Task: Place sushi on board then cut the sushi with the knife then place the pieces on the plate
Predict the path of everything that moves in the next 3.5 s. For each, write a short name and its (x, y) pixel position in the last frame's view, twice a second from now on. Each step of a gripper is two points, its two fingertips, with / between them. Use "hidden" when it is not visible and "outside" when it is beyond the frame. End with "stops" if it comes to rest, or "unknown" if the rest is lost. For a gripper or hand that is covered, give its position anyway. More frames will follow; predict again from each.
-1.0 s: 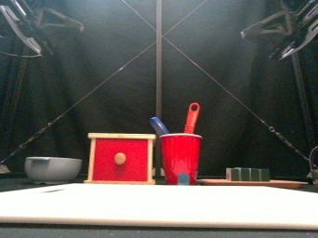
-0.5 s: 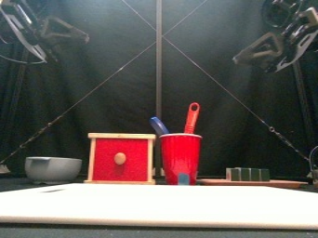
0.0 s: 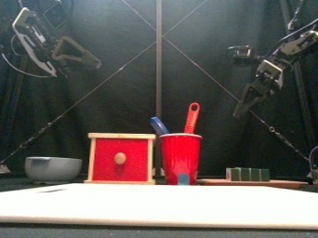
green toy sushi roll: (247, 174) (247, 174) (247, 174) (247, 174) (247, 174) (247, 154) (250, 135) (250, 123)
left gripper: (100, 65)/(97, 68) (100, 68)/(97, 70) (100, 68)/(97, 71) (99, 68)/(96, 71) (99, 68)/(96, 71) (99, 68)/(96, 71) (99, 70)/(96, 73) (96, 72)/(93, 75)
right gripper: (237, 116)/(235, 115) (245, 146)/(241, 144) (251, 160)/(244, 159) (252, 178)/(246, 175) (251, 179)/(247, 177) (244, 157)/(246, 156) (241, 141)/(249, 138) (241, 125)/(250, 124)

